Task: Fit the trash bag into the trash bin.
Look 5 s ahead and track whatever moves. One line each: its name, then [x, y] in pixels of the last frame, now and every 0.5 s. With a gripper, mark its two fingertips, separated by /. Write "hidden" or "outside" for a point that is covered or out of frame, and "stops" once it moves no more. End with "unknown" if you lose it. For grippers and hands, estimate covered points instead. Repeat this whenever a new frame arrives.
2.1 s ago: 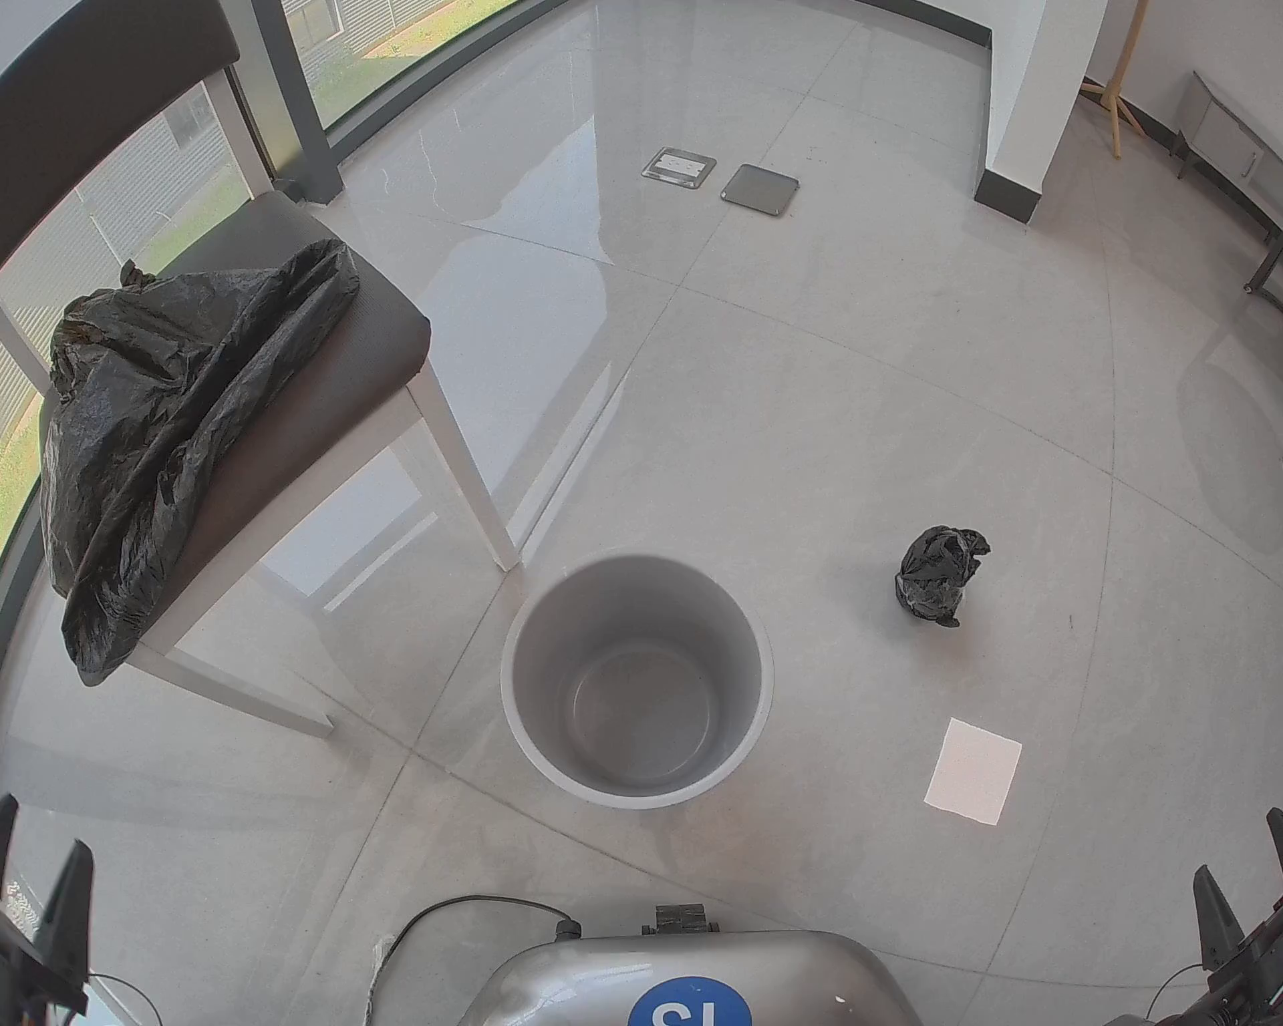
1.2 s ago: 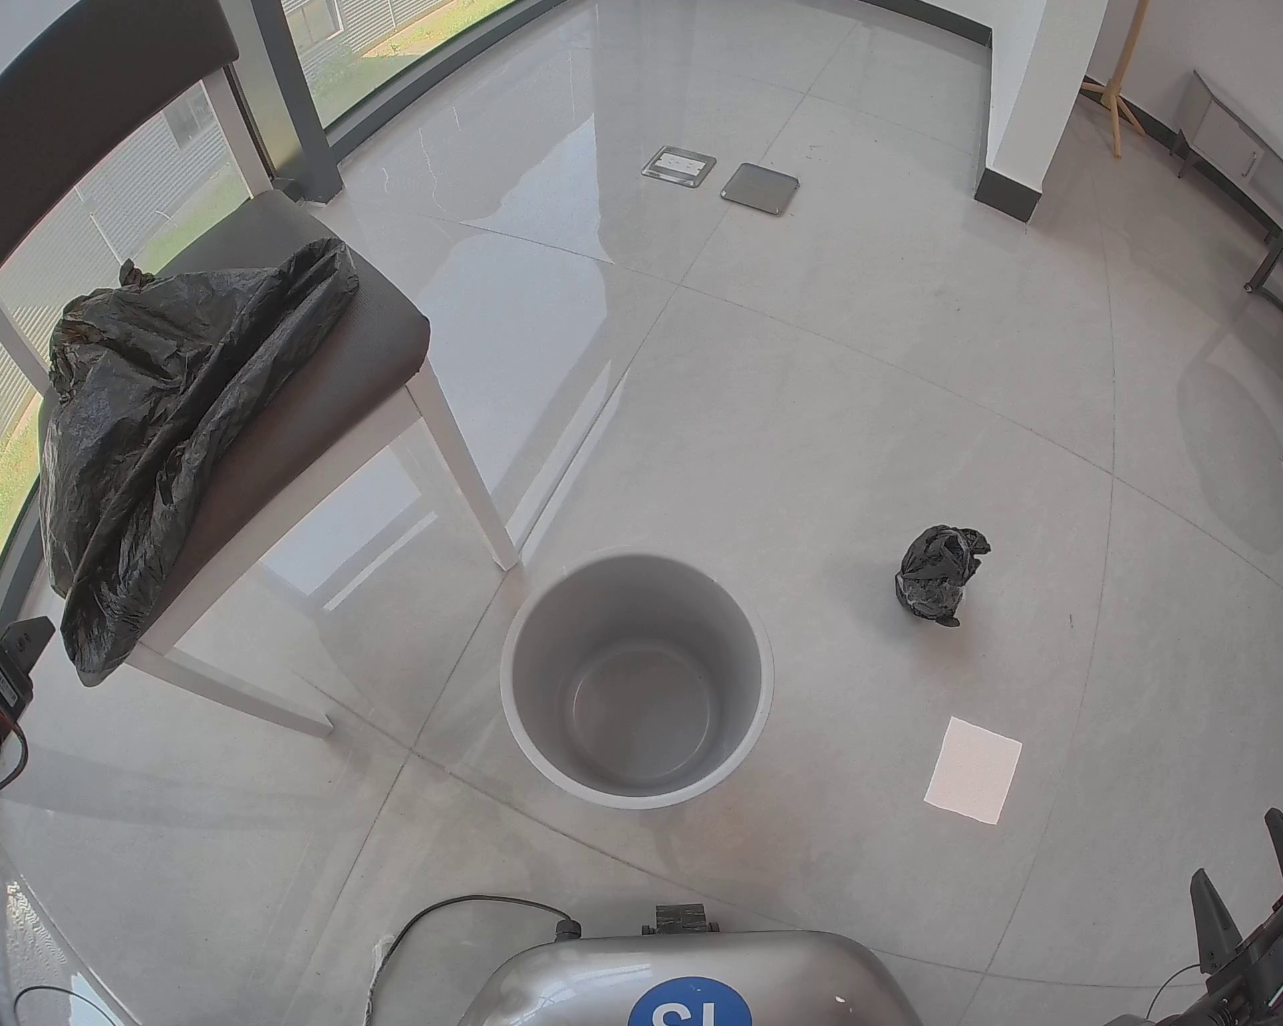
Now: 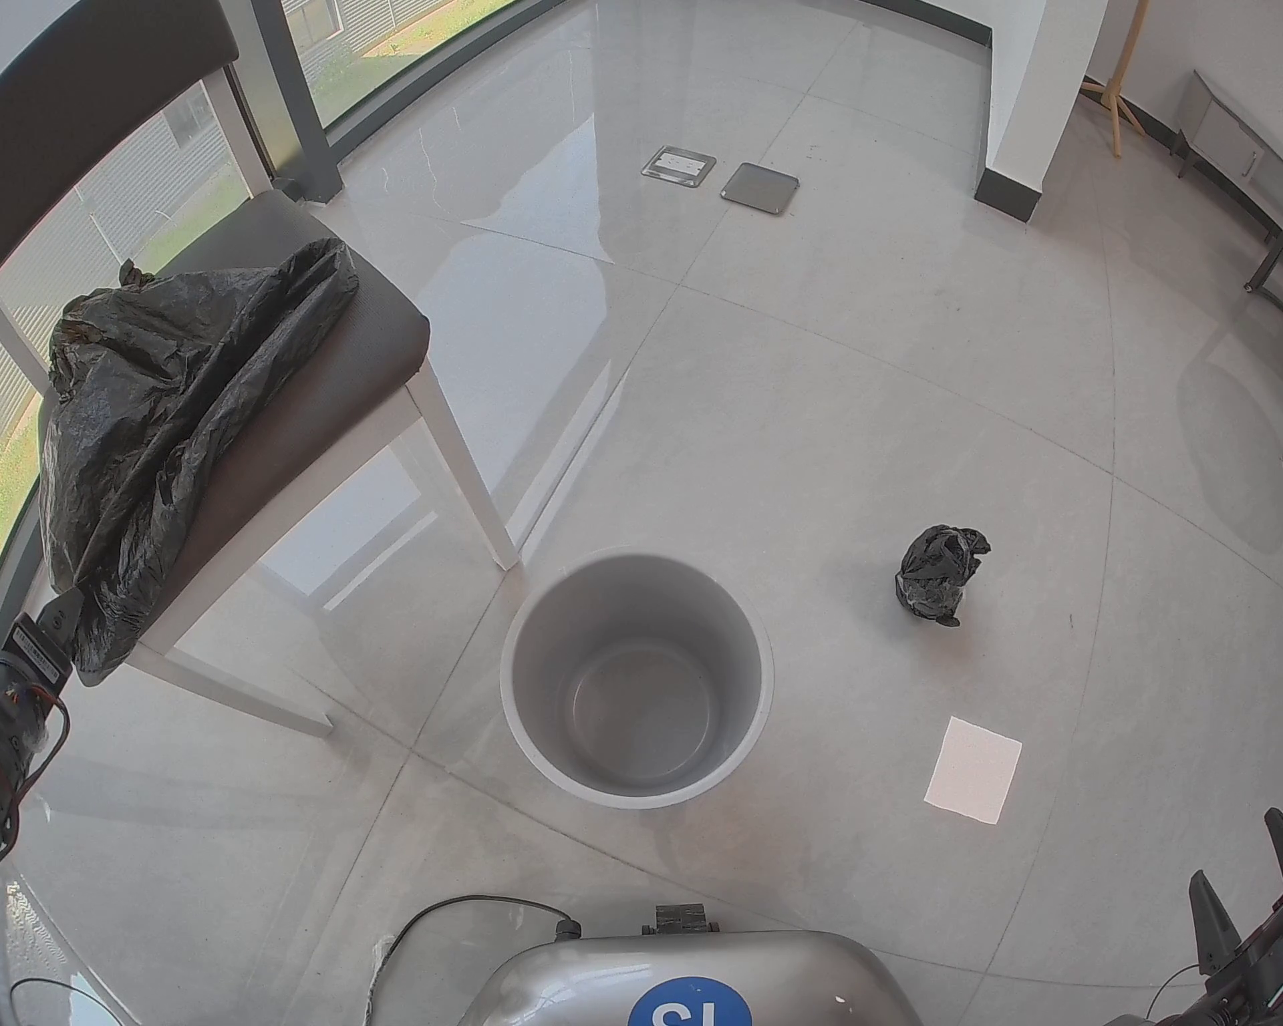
large black trash bag: [170, 421] [170, 419] [170, 419] [170, 419] [170, 419] [168, 422] [165, 428] [173, 434] [184, 440] [205, 424] [222, 409]
robot's left gripper: [36, 682]/[82, 605] [45, 649]/[95, 576] [48, 653]/[97, 581] [48, 671]/[100, 604] [50, 672]/[102, 606] [70, 644]/[73, 640] [62, 639]/[65, 636] [60, 608]/[64, 605] [68, 589]/[73, 589] [91, 443]/[96, 443] [111, 400]/[116, 401]
robot's right gripper: [1203, 869]/[1270, 814] [1202, 871]/[1269, 814] [1202, 871]/[1269, 814] [1201, 871]/[1269, 814] [1202, 871]/[1269, 814] [1202, 871]/[1269, 814] [1202, 871]/[1269, 814] [1200, 873]/[1270, 813] [1187, 891]/[1260, 817] stops

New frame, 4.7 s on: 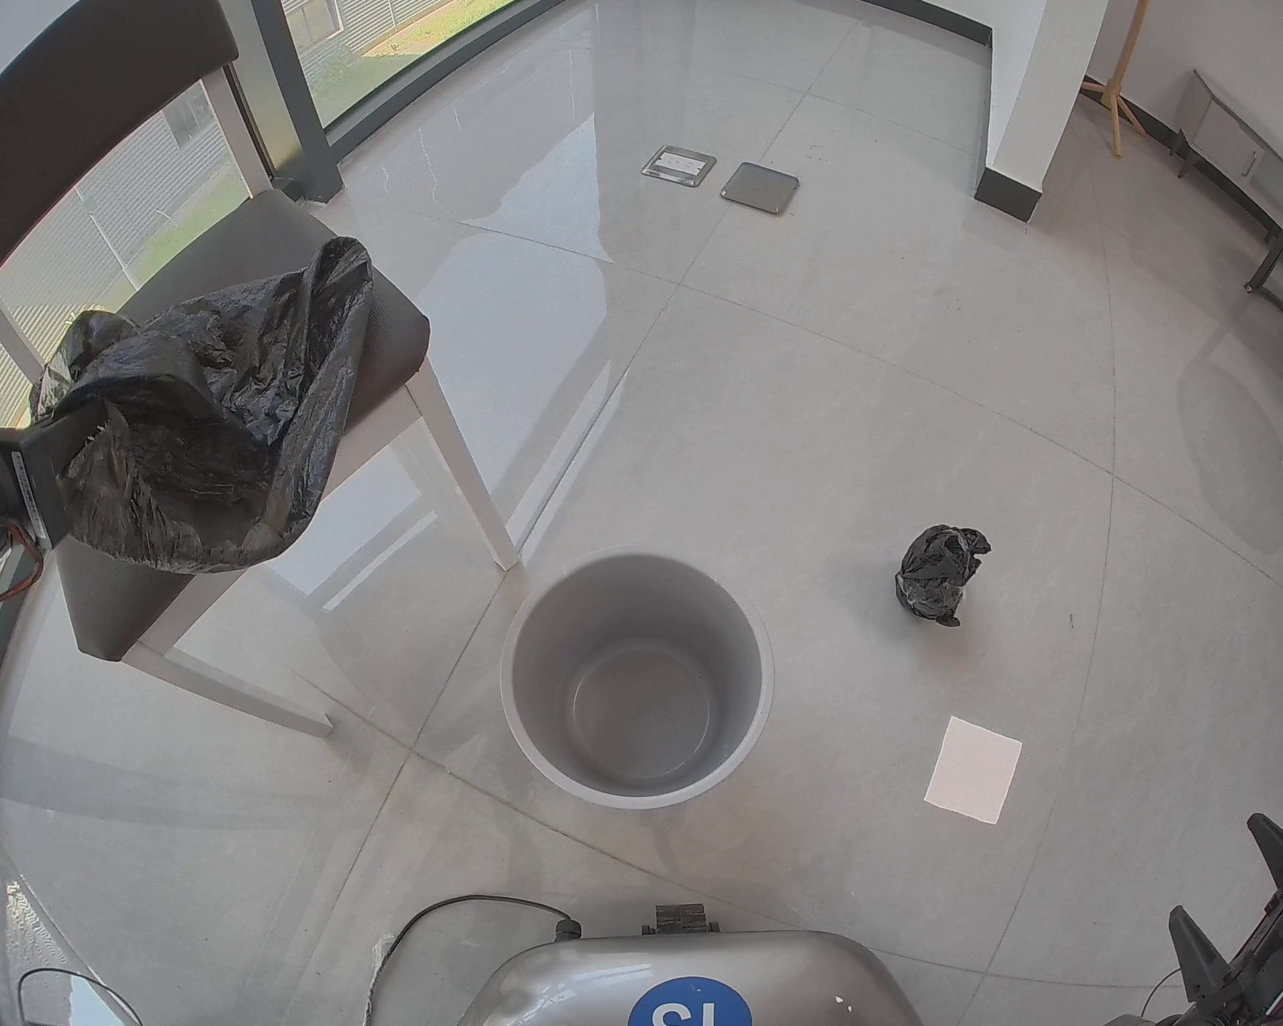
large black trash bag: [215, 415] [227, 405] [230, 395] [232, 385] [174, 445] [245, 385] [311, 338] [369, 297] [390, 280] [411, 263] [422, 256]
robot's left gripper: [100, 411]/[105, 411] [114, 399]/[119, 399] [134, 355]/[138, 356] [122, 261]/[126, 261] [113, 180]/[116, 178] [153, 104]/[156, 100] [225, 10]/[231, 4] outside outside outside outside
robot's right gripper: [1182, 903]/[1253, 819] [1209, 876]/[1274, 799] [1215, 828]/[1262, 751] [1114, 669]/[1174, 620] [1040, 581]/[1107, 548] [960, 496]/[1035, 470] [785, 435]/[881, 406] [690, 506]/[795, 459] [658, 515]/[766, 464] [607, 514]/[719, 462] [563, 480]/[678, 433]

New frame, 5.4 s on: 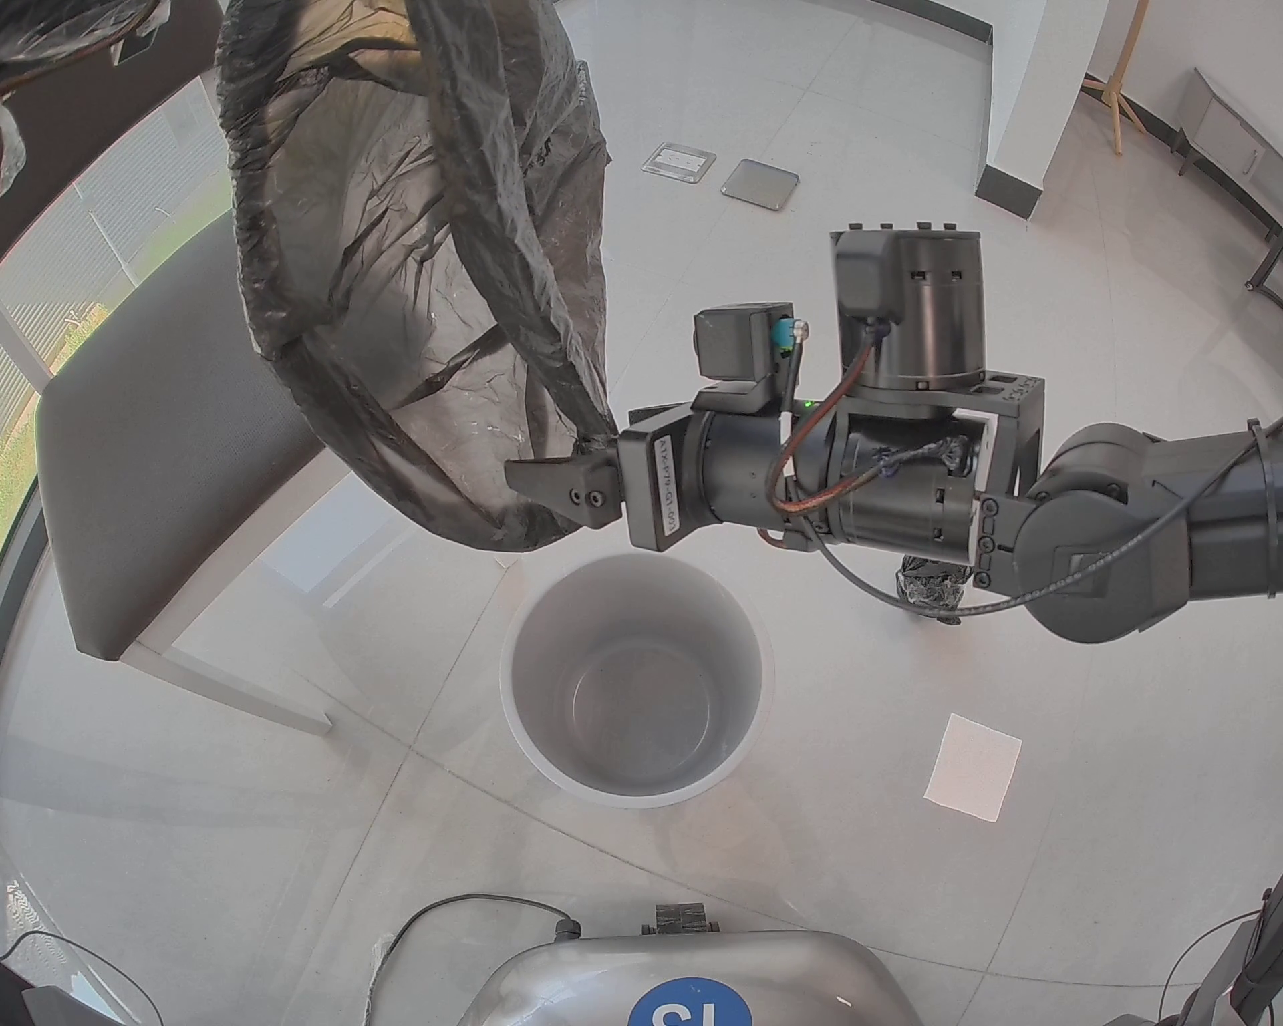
large black trash bag: [427, 256] [397, 281] [435, 421] [641, 701] [676, 693] [580, 721] [544, 740] [573, 739] [608, 717] [635, 685] [644, 680]
robot's left gripper: outside outside [365, 17]/[373, 10] [422, 450]/[431, 451] [478, 579]/[487, 581] [371, 615]/[379, 618] [375, 631]/[382, 634] [447, 598]/[454, 600] [508, 553]/[516, 555] [487, 553]/[493, 553] [480, 564]/[486, 564]
robot's right gripper: [509, 467]/[629, 421] [568, 476]/[573, 474] [662, 681]/[667, 677] [883, 908]/[886, 902] [820, 868]/[823, 863] [699, 874]/[702, 869] [659, 910]/[663, 906] [665, 943]/[668, 940] [740, 838]/[743, 835] [780, 762]/[783, 760] [812, 746]/[815, 745]

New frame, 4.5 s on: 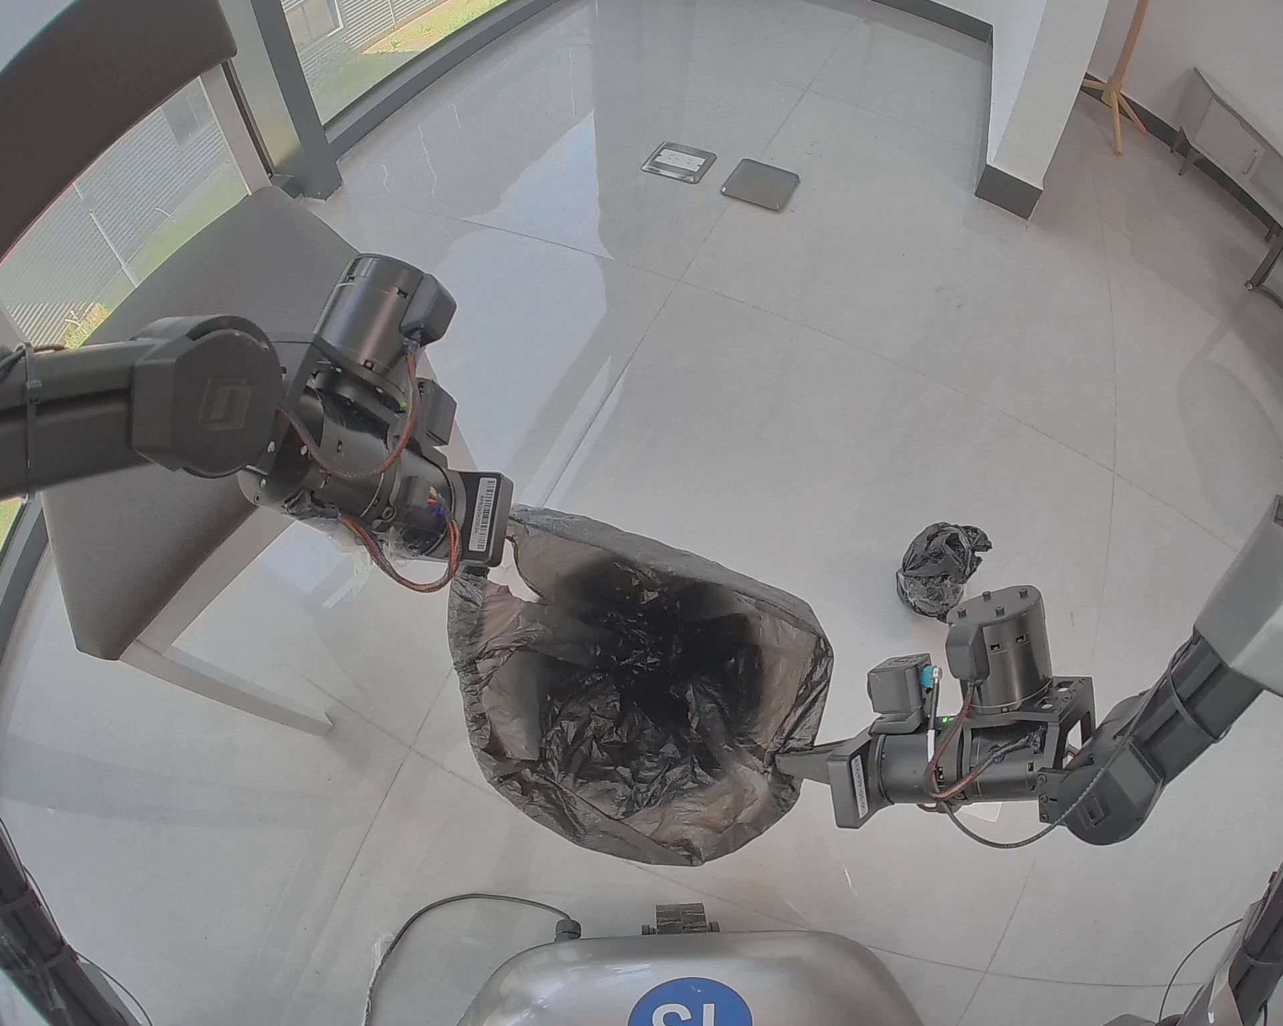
robot's left gripper: [487, 553]/[493, 553] [480, 564]/[486, 564] [476, 561]/[483, 562] [449, 600]/[456, 600] [447, 594]/[454, 595] [455, 565]/[461, 566] [469, 554]/[476, 555] [504, 521]/[510, 522] [499, 521]/[506, 523] [493, 510]/[500, 512] [481, 518]/[488, 520]
robot's right gripper: [780, 762]/[783, 760] [812, 746]/[815, 745] [832, 706]/[835, 705] [812, 706]/[815, 704] [798, 702]/[813, 694] [766, 693]/[838, 657] [771, 663]/[843, 620] [753, 590]/[812, 505] [701, 557]/[757, 471] [665, 580]/[717, 496] [672, 565]/[724, 488]

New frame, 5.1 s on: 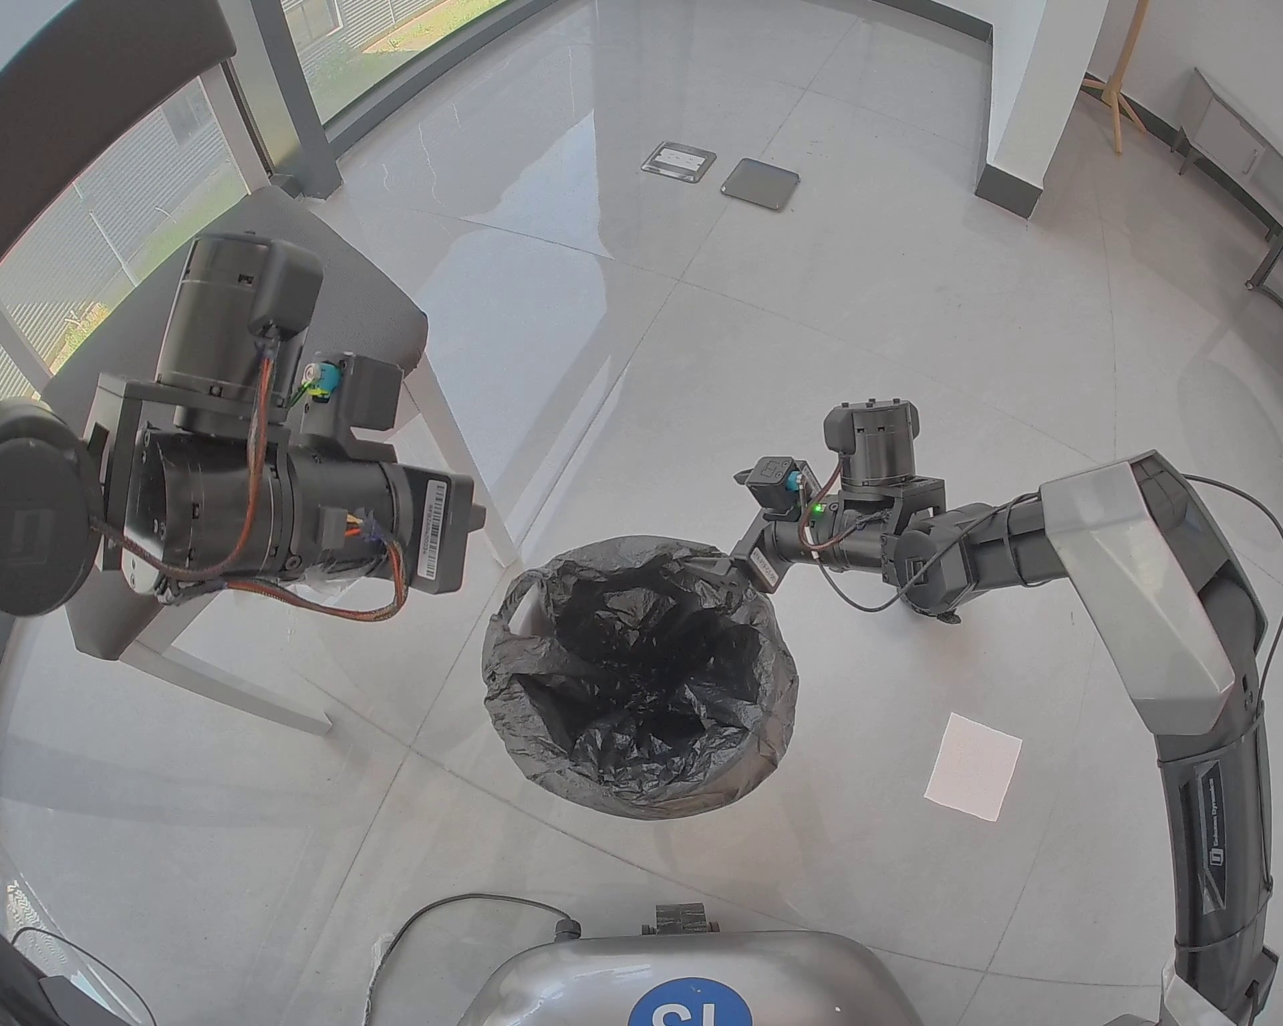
robot's left gripper: [478, 524]/[485, 526] [466, 539]/[473, 541] [510, 549]/[516, 551] [569, 531]/[576, 533] [532, 434]/[538, 434] [490, 363]/[497, 363] [456, 359]/[462, 359] [455, 354]/[462, 354] [453, 349]/[460, 349] stops
robot's right gripper: [684, 558]/[736, 483] [639, 571]/[694, 494] [685, 602]/[748, 526] [971, 514]/[1030, 462] [993, 551]/[1047, 510] [966, 561]/[1017, 526] [934, 572]/[984, 536] [899, 580]/[950, 543] [910, 568]/[962, 530] [925, 527]/[979, 486] [923, 542]/[976, 502]

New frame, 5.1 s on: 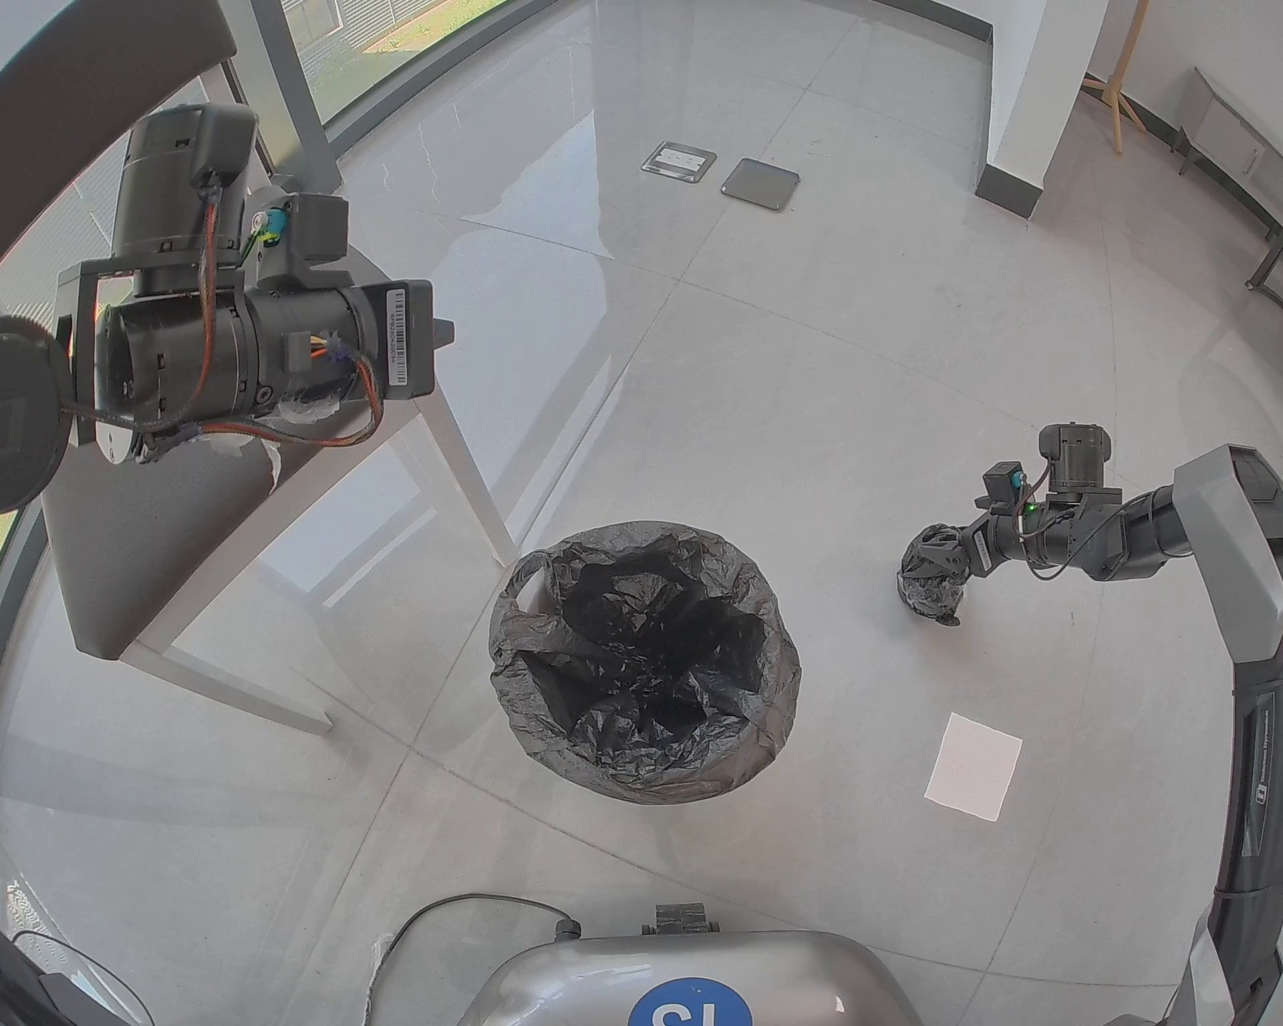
small crumpled black bundle: [934, 573] [943, 568] [953, 562] [958, 498] [905, 434] [792, 502] [708, 570] [654, 627] [645, 667] stops
robot's left gripper: [448, 342]/[455, 342] [438, 347]/[445, 347] [436, 347]/[443, 347] [463, 362]/[470, 363] [433, 470]/[440, 472] [308, 396]/[314, 397] [268, 335]/[274, 335] [259, 325]/[265, 325] [270, 330]/[275, 330] [333, 418]/[339, 420] [304, 525]/[310, 527]
robot's right gripper: [925, 547]/[978, 507] [926, 556]/[977, 520] [944, 556]/[946, 553] [980, 488]/[983, 485] [902, 365]/[906, 360] [776, 492]/[779, 484] [670, 578]/[673, 571] [636, 603]/[646, 584] [615, 646]/[675, 545] [767, 587]/[844, 506] [955, 521]/[1046, 456]

